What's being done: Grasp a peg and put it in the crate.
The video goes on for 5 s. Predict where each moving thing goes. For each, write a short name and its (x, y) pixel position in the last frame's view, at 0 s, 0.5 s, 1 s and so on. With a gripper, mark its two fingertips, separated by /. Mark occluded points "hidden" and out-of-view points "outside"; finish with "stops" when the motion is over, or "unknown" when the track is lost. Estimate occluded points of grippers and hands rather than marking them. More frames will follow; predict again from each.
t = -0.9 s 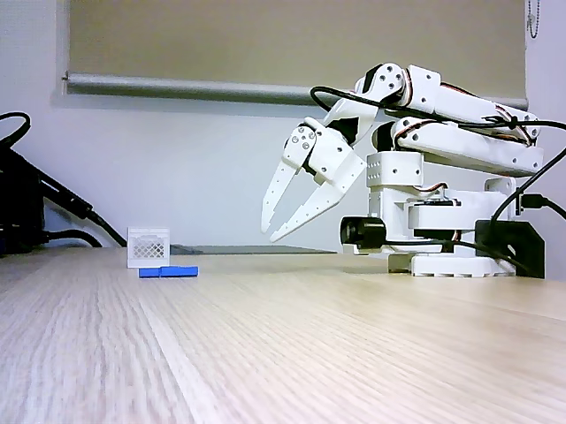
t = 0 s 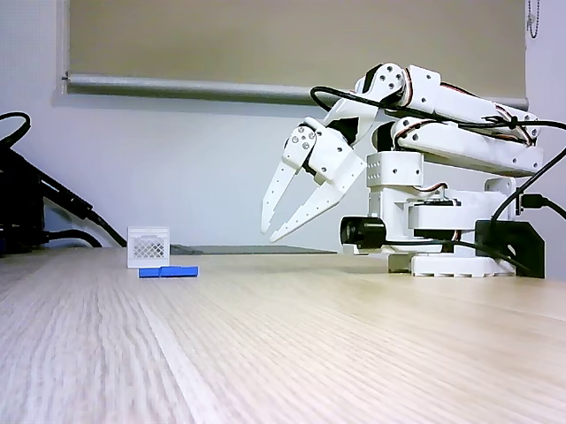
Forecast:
gripper: (269, 235)/(268, 233) (270, 235)/(268, 233) (270, 235)/(268, 233) (270, 235)/(268, 233) (270, 235)/(268, 233) (270, 235)/(268, 233) (270, 235)/(268, 233) (287, 252)/(285, 251) (217, 207)/(215, 207) (169, 233)/(170, 234) (158, 250)/(163, 253)

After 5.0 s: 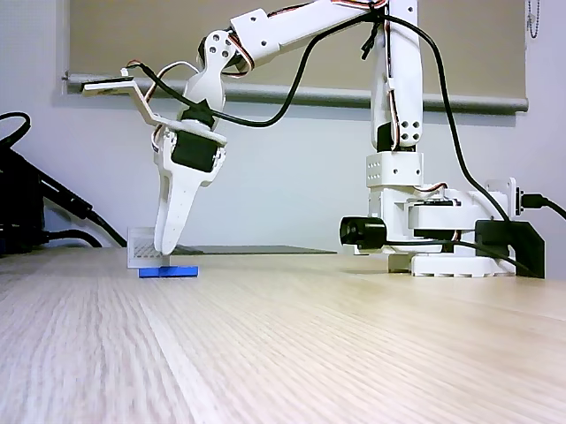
blue clothes peg: (168, 272) (168, 272) (168, 272) (152, 232) (146, 207) (131, 207) (129, 213) (142, 218) (145, 232) (145, 242) (145, 242)
gripper: (158, 250)/(163, 253) (166, 258)/(169, 259) (176, 274)/(178, 276) (188, 265)/(188, 266) (141, 177)/(140, 177) (137, 216)/(134, 216) (140, 213)/(137, 213) (156, 219)/(153, 219) (152, 220)/(140, 221) (138, 156)/(138, 156) (233, 181)/(233, 181)

